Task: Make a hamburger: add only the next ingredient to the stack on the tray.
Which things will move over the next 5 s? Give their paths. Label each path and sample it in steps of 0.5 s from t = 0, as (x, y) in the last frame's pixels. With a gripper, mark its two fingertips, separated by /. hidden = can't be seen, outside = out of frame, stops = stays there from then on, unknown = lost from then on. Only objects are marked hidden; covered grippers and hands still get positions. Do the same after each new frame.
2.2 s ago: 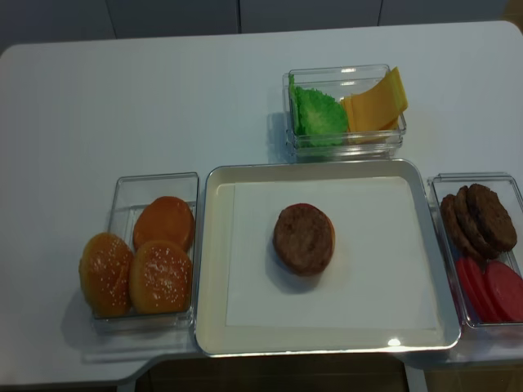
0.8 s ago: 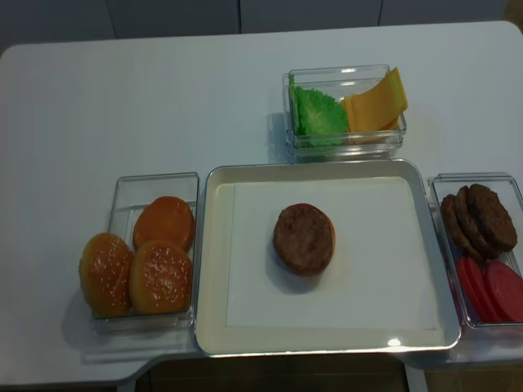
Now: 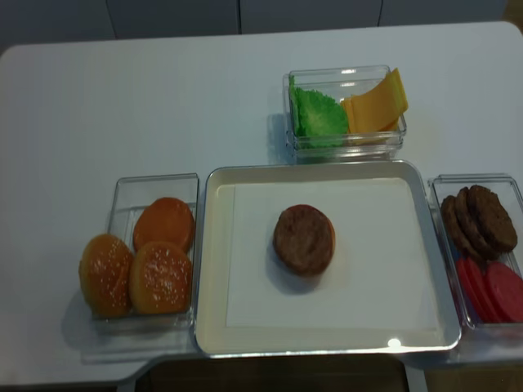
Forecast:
yellow cheese slice: (379, 104) (379, 104) (379, 104) (379, 104) (379, 104) (379, 103) (379, 103) (378, 103) (387, 92) (395, 81) (408, 48)
black robot gripper: outside outside (500, 191)/(469, 162) (440, 95)/(420, 86) (427, 102)/(408, 95) (419, 104)/(405, 97) (411, 106)/(403, 100) (403, 108)/(401, 103) (407, 90)/(404, 85) (411, 72)/(408, 67) (414, 46)/(411, 41)

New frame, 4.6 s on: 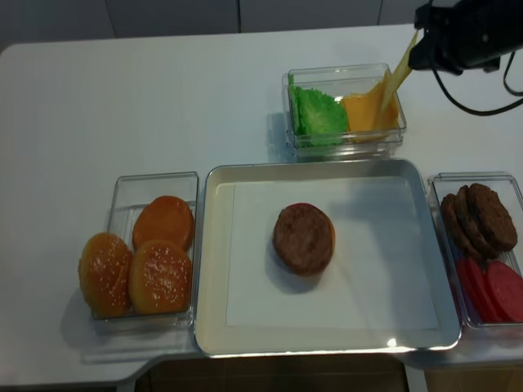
yellow cheese slice: (398, 78) (411, 36) (371, 125) (327, 190) (291, 207) (282, 216) (291, 224) (294, 228) (298, 232) (299, 235) (300, 237)
black robot gripper: (412, 67)/(409, 62) (414, 38)/(412, 32) (380, 122)/(377, 114) (339, 183)/(336, 174) (299, 200)/(296, 192) (292, 210)/(289, 203) (308, 222)/(305, 215) (316, 228)/(313, 222) (324, 235)/(321, 228) (331, 238)/(324, 234) (344, 237)/(331, 238)

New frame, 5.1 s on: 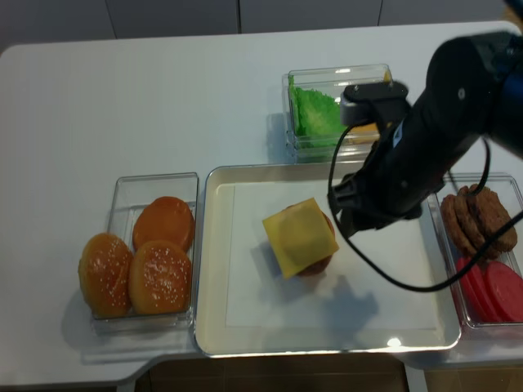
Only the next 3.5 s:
black robot gripper: (360, 230)/(344, 233) (438, 191)/(419, 195) (520, 212)/(506, 210) outside outside outside outside outside

